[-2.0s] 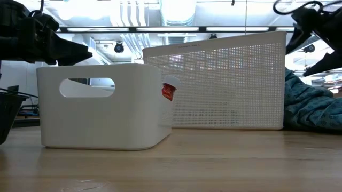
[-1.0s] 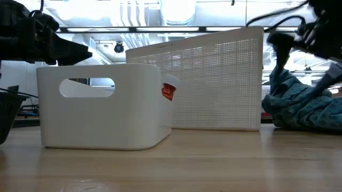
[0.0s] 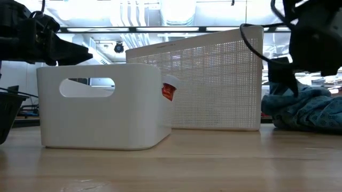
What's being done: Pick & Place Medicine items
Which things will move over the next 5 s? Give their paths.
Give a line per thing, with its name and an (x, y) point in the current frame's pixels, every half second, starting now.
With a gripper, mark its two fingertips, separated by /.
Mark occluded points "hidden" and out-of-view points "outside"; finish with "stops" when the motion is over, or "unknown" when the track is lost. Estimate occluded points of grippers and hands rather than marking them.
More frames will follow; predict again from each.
robot's right gripper: (299, 97)/outside (302, 104)/outside (307, 109)/outside (294, 124)/(338, 120) (293, 120)/(335, 115) (288, 115)/(329, 111) (288, 116)/(329, 112) (287, 116)/(328, 112) (285, 116)/(327, 113) (284, 116)/(325, 113) (285, 115)/(321, 113)

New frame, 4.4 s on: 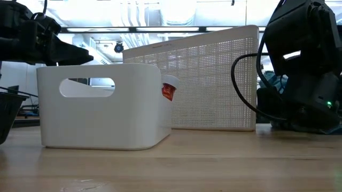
teal snowflake-patterned cloth: (306, 105) (306, 105) (306, 105) (306, 105) (309, 104) (312, 101) (310, 93) (299, 84) (292, 81) (290, 82) (288, 83)
robot's right gripper: (284, 116)/(325, 113) (283, 115)/(322, 113) (296, 115)/(311, 114) (305, 115)/(305, 115) (312, 121)/(313, 121) (328, 122)/(329, 122) (322, 109)/(323, 109) (298, 114)/(299, 114) (282, 112)/(283, 112) (278, 111)/(280, 111) (279, 111)/(280, 111)

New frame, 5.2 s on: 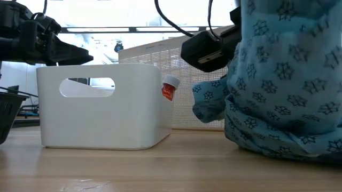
teal snowflake-patterned cloth: (287, 84) (286, 93) (284, 101) (284, 107) (289, 108) (301, 108) (310, 106) (312, 106) (309, 106) (307, 106) (305, 106)
robot's right gripper: (276, 110)/(285, 109) (248, 104)/(320, 91) (224, 82)/(312, 56) (233, 54)/(303, 30) (258, 89)/(336, 73) (321, 116)/outside outside (325, 169)/outside (313, 168)/outside (320, 169)/outside (341, 175)/outside

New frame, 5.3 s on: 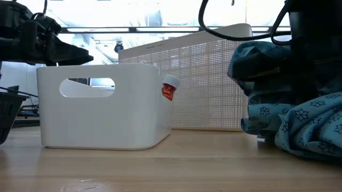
teal snowflake-patterned cloth: (305, 106) (301, 107) (297, 108) (284, 110) (260, 111) (251, 107) (231, 90) (203, 46) (185, 5) (195, 1) (222, 28)
red medicine bottle with white cap: (168, 92) (168, 92) (168, 92) (168, 92) (168, 92) (167, 91) (163, 91) (158, 93) stops
robot's right gripper: (341, 174)/outside (321, 148)/outside (300, 139)/(329, 144) (297, 138)/(312, 139) (255, 129)/(263, 129) (250, 132)/(257, 131) (206, 77)/(212, 79) (190, 14)/(194, 17) outside outside (217, 1)/(220, 1)

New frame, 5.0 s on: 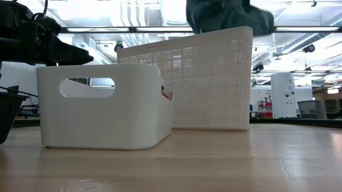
teal snowflake-patterned cloth: (222, 28) (202, 65) (200, 86) (200, 93) stops
robot's right gripper: (217, 1)/(220, 1) (198, 50)/(200, 51) (205, 86)/(207, 87) (208, 113)/(210, 113) (202, 114)/(206, 114) (198, 112)/(209, 113) (195, 111)/(210, 113) (188, 77)/(202, 85) (190, 16)/(200, 28) (207, 5)/(214, 21) outside/(224, 16)

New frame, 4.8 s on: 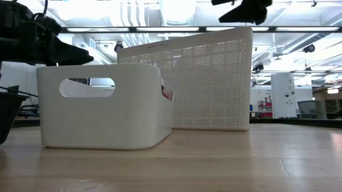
robot's right gripper: (210, 2)/(217, 20) outside/(230, 11) outside/(246, 19) (298, 18)/(265, 40) (288, 22)/(266, 34) (266, 41)/(266, 41) (286, 25)/(286, 25) (308, 9)/(308, 9) (286, 18)/(286, 18) (268, 28)/(268, 28) (278, 24)/(278, 24)

